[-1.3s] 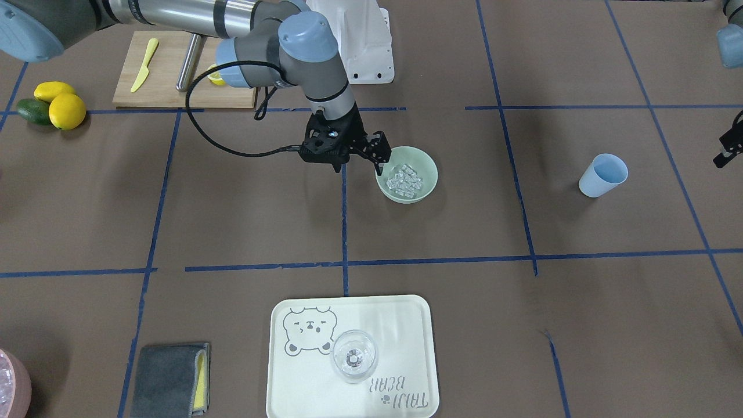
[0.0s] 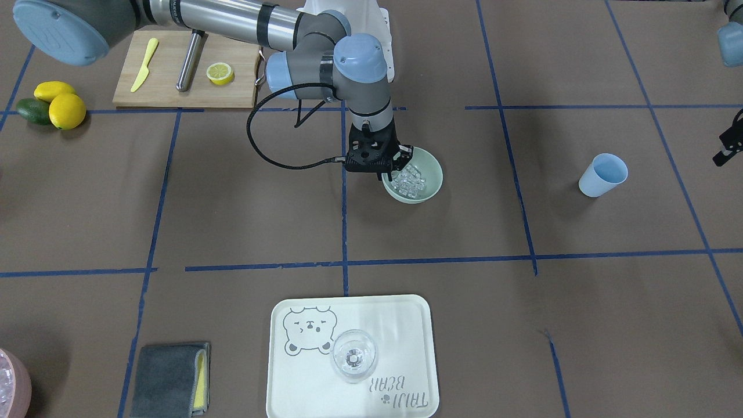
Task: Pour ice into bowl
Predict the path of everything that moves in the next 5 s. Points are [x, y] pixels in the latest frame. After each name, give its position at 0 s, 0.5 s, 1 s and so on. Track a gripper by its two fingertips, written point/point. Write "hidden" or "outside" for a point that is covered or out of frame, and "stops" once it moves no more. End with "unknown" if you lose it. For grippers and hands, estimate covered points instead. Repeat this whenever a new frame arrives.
green bowl with ice: [412, 175] [394, 168] [301, 173] [197, 179] [118, 180] [93, 173] [93, 175] [93, 179] stops
robot's left gripper: outside/[718, 164] outside/[714, 162] outside/[714, 160] outside/[715, 161] outside/[715, 163] outside/[717, 164] outside/[718, 164] outside/[718, 163] outside/[717, 161] outside/[716, 163] outside
robot's right gripper: [390, 181]/[379, 181] [367, 174]/[365, 174] [311, 179]/[309, 179] [183, 195]/[181, 195] [80, 186]/[77, 186] [64, 179]/[62, 180] [65, 180]/[63, 181] [65, 188]/[63, 189] [75, 188]/[52, 191] [30, 185]/outside outside

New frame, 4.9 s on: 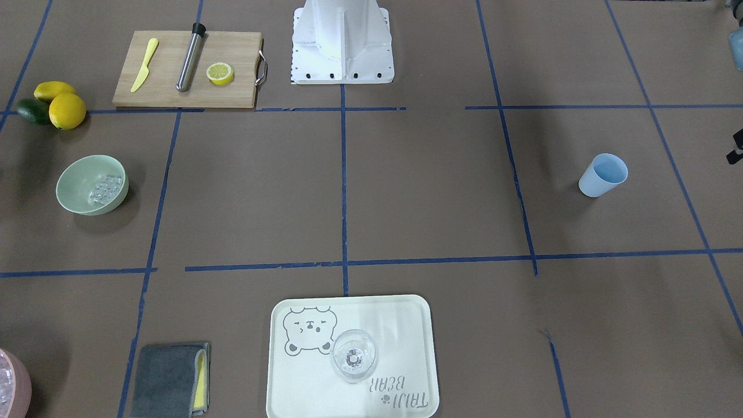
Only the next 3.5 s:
robot's left gripper: outside/[728, 162] outside outside outside outside outside stops

